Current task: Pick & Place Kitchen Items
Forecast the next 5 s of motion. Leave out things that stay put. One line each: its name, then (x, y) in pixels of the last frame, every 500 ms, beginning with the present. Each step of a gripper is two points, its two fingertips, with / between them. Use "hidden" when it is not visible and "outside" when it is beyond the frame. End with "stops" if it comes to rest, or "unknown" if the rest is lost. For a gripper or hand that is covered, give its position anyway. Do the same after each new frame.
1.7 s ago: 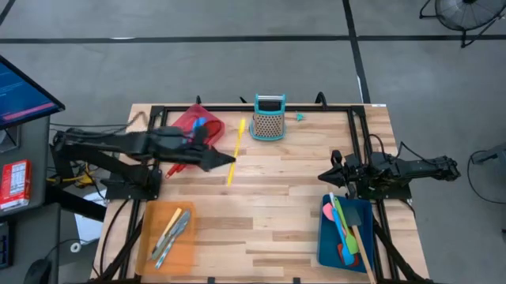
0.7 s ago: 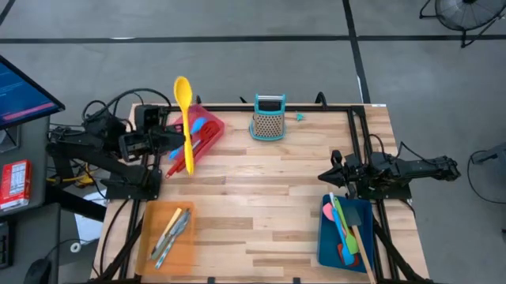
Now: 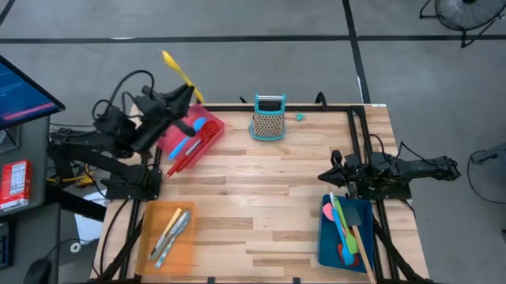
yellow plastic spoon: (183, 76) (201, 94) (219, 113) (186, 115) (136, 90) (134, 96) (156, 129) (179, 162) (189, 151) (197, 129) (198, 121)
robot's left gripper: (192, 85)/(192, 86) (219, 94)/(219, 95) (227, 106)/(228, 106) (203, 113)/(204, 114) (149, 93)/(149, 94) (133, 130)/(132, 131) (162, 181)/(160, 181) (169, 187)/(167, 187) (215, 161)/(215, 161) (207, 121)/(207, 121) (191, 129)/(191, 130)

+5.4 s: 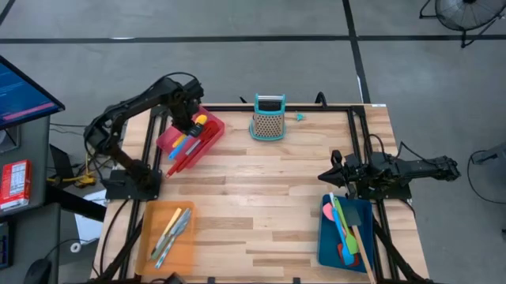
yellow plastic spoon: (191, 130) (195, 135) (194, 138) stops
robot's left gripper: (187, 134)/(187, 134) (192, 138)/(192, 138) (190, 141)/(190, 141) (189, 143)/(190, 144) (192, 141)/(195, 144) (194, 126)/(197, 129) (152, 91)/(152, 91) (189, 104)/(189, 104) (167, 127)/(167, 127) (161, 147)/(161, 147) (184, 161)/(184, 161)

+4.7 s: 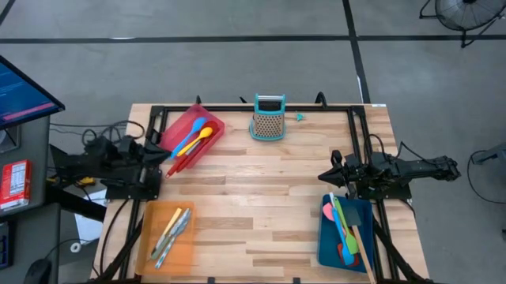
robot's left gripper: (172, 153)/(172, 153) (189, 163)/(189, 164) (197, 168)/(197, 168) (195, 176)/(195, 176) stops

